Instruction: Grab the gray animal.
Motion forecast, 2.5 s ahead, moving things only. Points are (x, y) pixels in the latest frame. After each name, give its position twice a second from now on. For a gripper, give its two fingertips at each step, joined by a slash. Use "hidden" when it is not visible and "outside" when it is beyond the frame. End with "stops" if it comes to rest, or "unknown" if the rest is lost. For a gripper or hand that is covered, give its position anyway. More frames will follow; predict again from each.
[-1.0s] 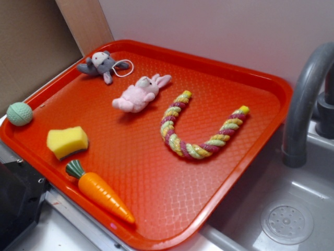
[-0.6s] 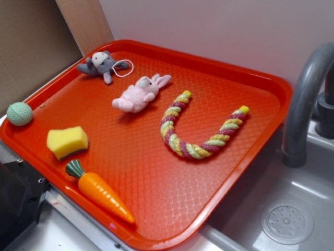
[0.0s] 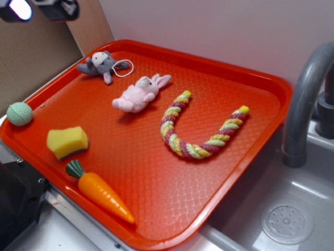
gray plush animal: (102, 66) (102, 66) (102, 66) (98, 64) (93, 62) (89, 61)
robot's right gripper: (35, 12)/(71, 12) (67, 39)/(107, 30) (87, 49)/(122, 38) (83, 57)/(113, 46) (101, 67)/(125, 58) (93, 39)/(115, 41)

